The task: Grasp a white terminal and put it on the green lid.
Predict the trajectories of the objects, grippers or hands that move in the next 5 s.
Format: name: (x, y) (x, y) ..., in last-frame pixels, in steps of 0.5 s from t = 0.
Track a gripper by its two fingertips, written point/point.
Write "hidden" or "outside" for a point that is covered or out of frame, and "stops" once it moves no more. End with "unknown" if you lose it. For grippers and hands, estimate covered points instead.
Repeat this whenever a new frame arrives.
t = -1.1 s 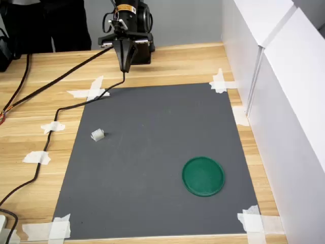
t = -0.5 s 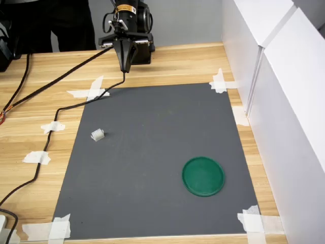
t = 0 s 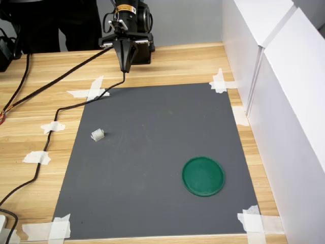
white terminal block: (97, 135) (97, 135) (97, 135) (97, 135) (97, 135) (97, 135) (97, 135) (97, 135) (97, 135) (101, 135) (130, 139)
gripper: (126, 72)/(126, 72) (126, 72)/(126, 72) (126, 72)/(126, 72) (120, 56)/(120, 56) (109, 42)/(109, 42) (129, 63)/(108, 67) (124, 90)/(92, 97) (116, 115)/(86, 125) (113, 129)/(84, 138) (107, 132)/(93, 137) (139, 135)/(125, 141)

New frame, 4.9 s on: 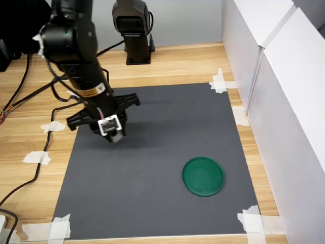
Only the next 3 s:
white terminal block: (116, 136) (188, 150) (200, 169) (202, 171) stops
gripper: (123, 133)/(110, 138) (190, 146)/(178, 155) (203, 164)/(192, 174) (206, 165)/(194, 175) (215, 155)/(190, 175) (190, 103)/(178, 110) (119, 75)/(119, 75)

